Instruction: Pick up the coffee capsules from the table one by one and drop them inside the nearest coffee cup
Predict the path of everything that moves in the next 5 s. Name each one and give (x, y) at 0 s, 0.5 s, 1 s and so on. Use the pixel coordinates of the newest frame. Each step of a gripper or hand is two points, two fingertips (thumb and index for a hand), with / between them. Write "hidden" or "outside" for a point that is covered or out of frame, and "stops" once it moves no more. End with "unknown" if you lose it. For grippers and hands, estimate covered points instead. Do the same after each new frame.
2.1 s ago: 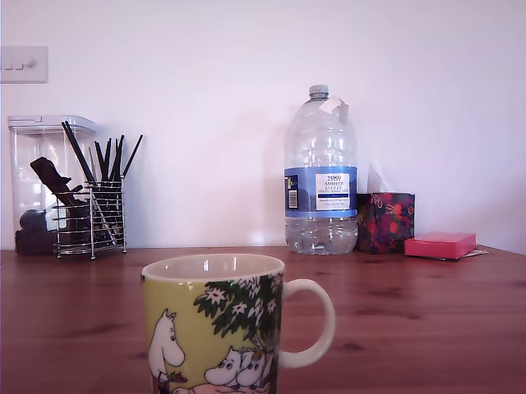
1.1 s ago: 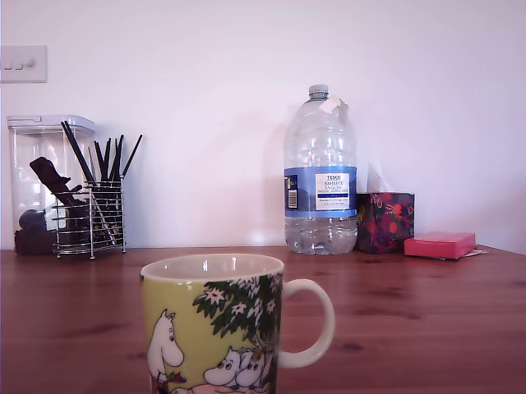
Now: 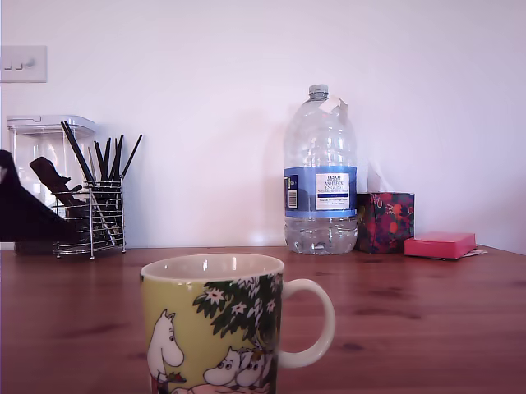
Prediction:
beige coffee capsule: hidden hidden hidden hidden hidden hidden hidden (185, 173) (196, 176) (209, 182) (205, 184)
black robot gripper: (79, 236)/(76, 234) (103, 255)/(102, 251) (152, 261)/(152, 257) (172, 277)/(171, 273) (192, 293)/(190, 288) (212, 310)/(209, 304) (219, 313)/(216, 307) (204, 240)/(199, 237) (204, 198)/(196, 197) (215, 209)/(203, 209) (210, 211)/(197, 213)

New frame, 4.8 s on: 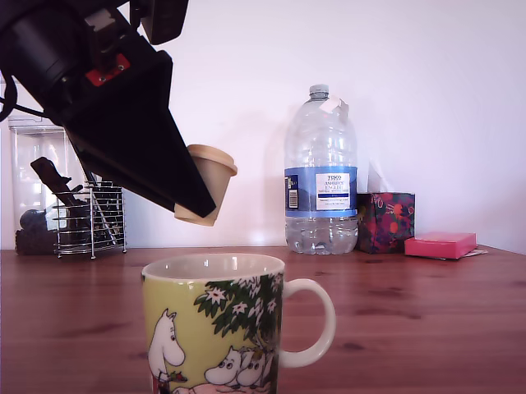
green coffee capsule: hidden (388, 257) (249, 264) (119, 305) (65, 329) (12, 354) (76, 359) (127, 364) stops
black robot gripper: (210, 212)/(198, 211) (212, 210)/(194, 219) (200, 207)/(187, 212) (175, 200)/(172, 199) (154, 197)/(150, 196) (132, 195)/(128, 194) (100, 212)/(100, 210) (71, 230)/(75, 227) (59, 258)/(72, 246) (51, 303)/(104, 256) (49, 339)/(129, 268)
human hand: outside (367, 238)/(413, 240) (314, 202)/(350, 229) outside outside outside outside outside outside outside outside

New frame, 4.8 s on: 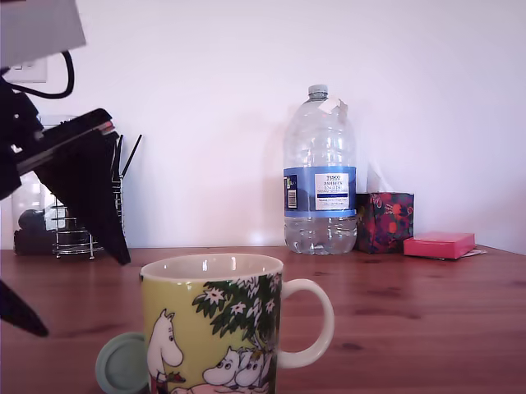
green coffee capsule: (126, 364) (125, 364) (125, 364) (124, 364) (125, 364) (125, 364) (123, 365) (123, 365) (118, 346) (96, 286) (84, 229)
black robot gripper: (46, 334)/(126, 263) (55, 352)/(136, 282) (63, 370)/(145, 301) (72, 381)/(151, 317) (83, 377)/(145, 327) (94, 372)/(140, 336) (96, 388)/(137, 354) (97, 388)/(138, 355) (93, 368)/(131, 337) (72, 307)/(104, 281) (63, 249)/(85, 228)

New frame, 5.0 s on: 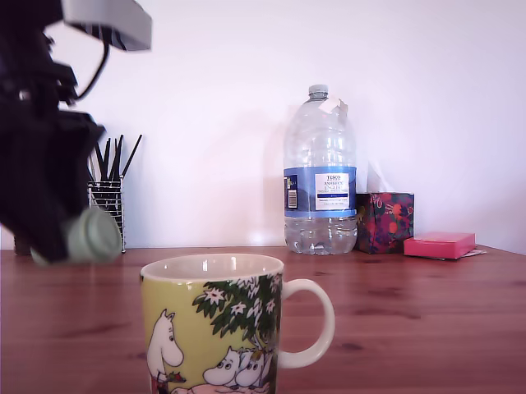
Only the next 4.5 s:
green coffee capsule: (79, 237) (132, 157) (185, 182) (227, 213) (223, 264) hidden hidden hidden hidden hidden
black robot gripper: (56, 259)/(82, 236) (131, 167)/(111, 163) (185, 194)/(167, 190) (230, 220)/(211, 217) (232, 238)/(212, 239) (228, 248)/(206, 250) (201, 200)/(185, 202) (162, 118)/(156, 119) outside outside

